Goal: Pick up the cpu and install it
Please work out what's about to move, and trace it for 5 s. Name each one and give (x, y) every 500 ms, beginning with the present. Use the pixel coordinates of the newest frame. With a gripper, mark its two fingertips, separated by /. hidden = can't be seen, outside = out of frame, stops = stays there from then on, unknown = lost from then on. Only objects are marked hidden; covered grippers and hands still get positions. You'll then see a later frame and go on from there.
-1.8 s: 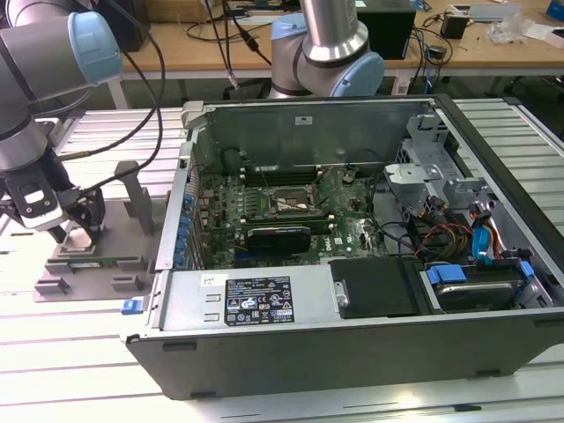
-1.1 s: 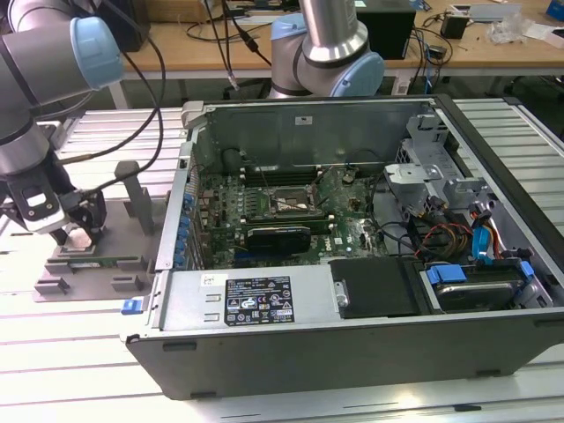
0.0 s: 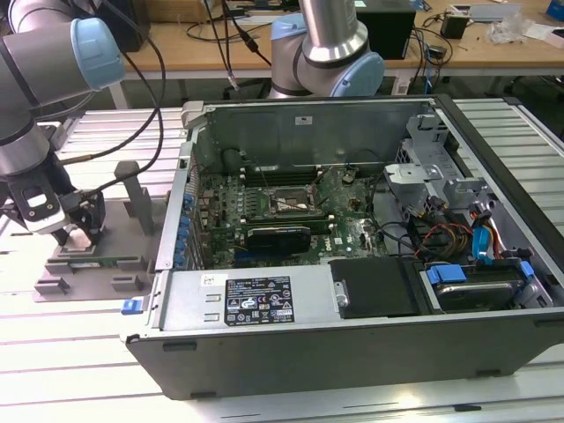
silver square CPU: (78, 241) (77, 239) (74, 237) (72, 234) (66, 225) (61, 216) (55, 206) (49, 197) (44, 189) (40, 183) (35, 177)
gripper: (93, 238)/(65, 239) (92, 236)/(64, 237) (89, 232)/(61, 234) (88, 231)/(60, 232) (81, 218)/(51, 219) (78, 213)/(48, 214) (73, 204)/(42, 205) (66, 193)/(34, 194) (61, 185)/(29, 186) (61, 184)/(28, 185) (56, 176)/(22, 177)

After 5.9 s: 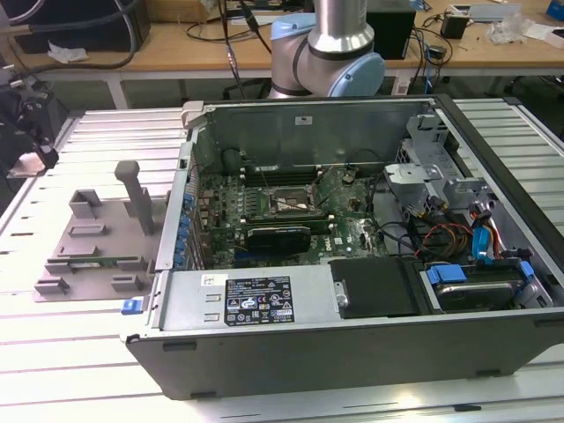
silver square CPU: (27, 166) (23, 161) (21, 156) (18, 151) (15, 147) (19, 147) (33, 146) (63, 145) (87, 144) (111, 143) (136, 143)
gripper: (48, 162)/(13, 163) (44, 156)/(9, 157) (42, 151)/(6, 152) (38, 144)/(1, 145) (37, 142)/outside (40, 142)/(3, 143) (53, 141)/(17, 143) (81, 141)/(44, 142) (106, 141)/(69, 142) (131, 141)/(95, 142) (154, 141)/(118, 142)

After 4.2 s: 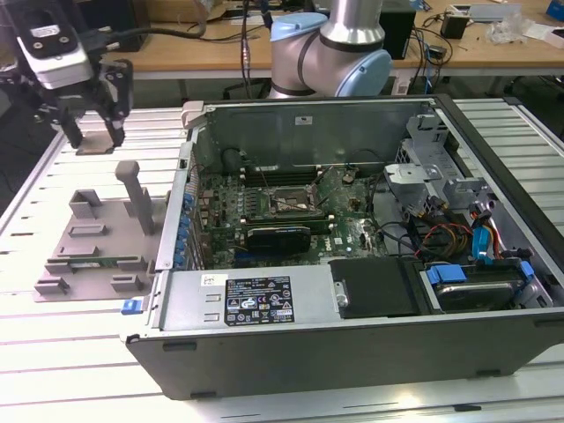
silver square CPU: (96, 144) (121, 143) (148, 142) (176, 142) (201, 142) (225, 142) (248, 141) (273, 141) (291, 140) stops
gripper: (119, 141)/(82, 142) (142, 141)/(106, 142) (167, 141)/(131, 142) (194, 141)/(159, 142) (220, 142)/(185, 142) (246, 142)/(211, 143) (269, 143)/(234, 143) (290, 143)/(255, 144) (310, 143)/(275, 144) stops

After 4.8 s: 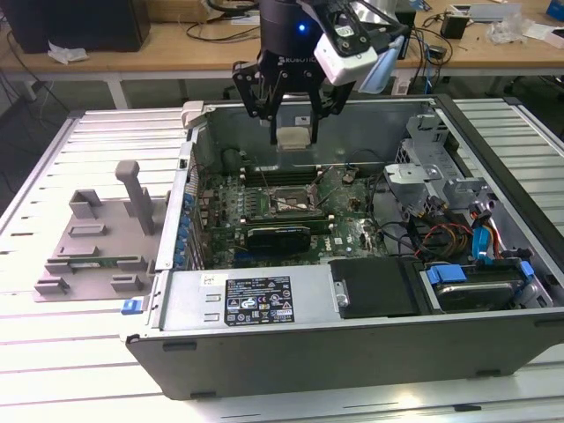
silver square CPU: (293, 138) (293, 140) (293, 141) (293, 144) (293, 147) (293, 150) (293, 153) (293, 157) (294, 160) (294, 163) (294, 165)
gripper: (310, 141)/(277, 141) (310, 140)/(277, 140) (309, 143)/(276, 144) (309, 145)/(277, 146) (310, 150)/(279, 150) (309, 152)/(278, 153) (308, 155)/(278, 156) (307, 157)/(278, 158) (309, 161)/(280, 161) (308, 166)/(281, 167) (308, 166)/(281, 167)

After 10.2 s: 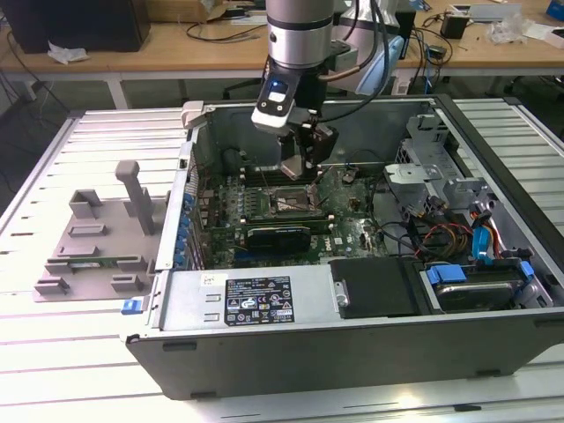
silver square CPU: (295, 167) (295, 167) (296, 167) (296, 167) (296, 168) (297, 169) (297, 173) (297, 177) (297, 182) (296, 187) (296, 191)
gripper: (307, 176)/(289, 161) (305, 177)/(291, 161) (304, 178)/(293, 161) (302, 179)/(295, 161) (301, 179)/(296, 161) (301, 181)/(297, 163) (301, 185)/(296, 167) (301, 189)/(295, 171) (300, 192)/(296, 174) (299, 197)/(295, 179) (299, 202)/(295, 184)

